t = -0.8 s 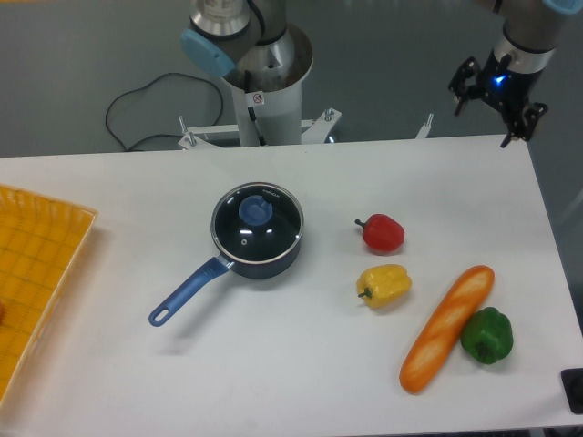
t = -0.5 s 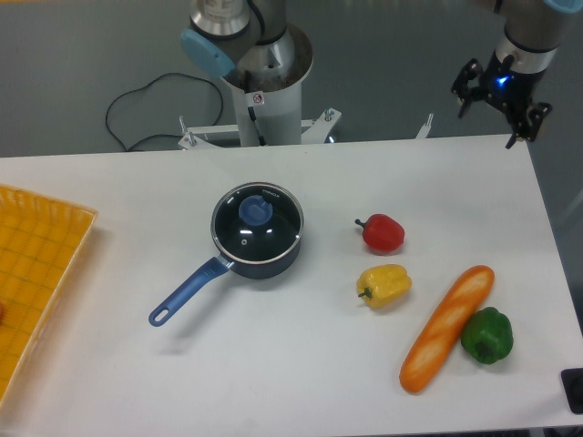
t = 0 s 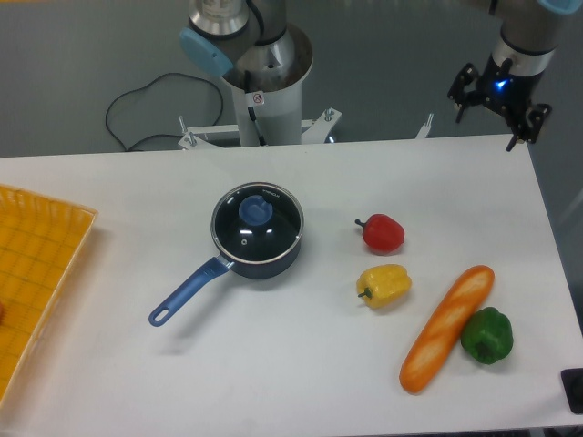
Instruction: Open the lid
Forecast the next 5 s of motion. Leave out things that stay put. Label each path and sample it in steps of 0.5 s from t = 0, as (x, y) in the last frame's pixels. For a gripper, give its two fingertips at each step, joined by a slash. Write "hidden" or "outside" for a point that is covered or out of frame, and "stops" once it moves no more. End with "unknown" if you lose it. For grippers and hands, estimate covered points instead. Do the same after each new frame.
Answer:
gripper: (510, 146)/(463, 120) (490, 147)/(443, 123) (449, 142)/(404, 118) (392, 151)/(350, 125) (353, 165)/(311, 142) (323, 178)/(283, 155) (305, 191)/(266, 168) (292, 201)/(254, 177) (282, 213)/(244, 190) (281, 215)/(243, 193) (282, 222)/(244, 201)

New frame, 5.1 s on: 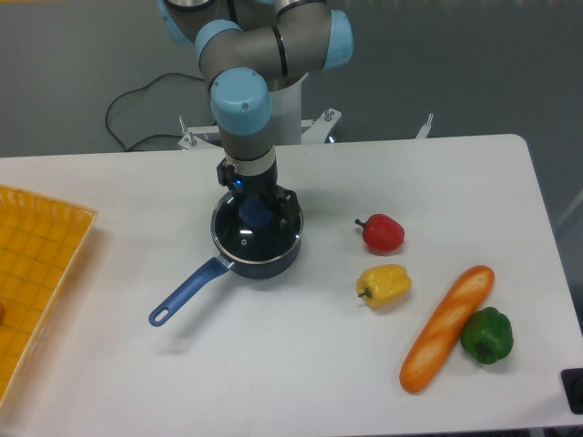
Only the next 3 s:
glass lid with blue knob: (257, 223) (257, 223) (257, 224) (259, 226) (263, 228) (273, 230) (295, 235)
gripper: (282, 222)/(244, 201) (280, 224)/(242, 203) (277, 224)/(244, 205) (274, 224)/(247, 209) (275, 226)/(251, 212) (284, 223)/(260, 210) (312, 229)/(286, 217)

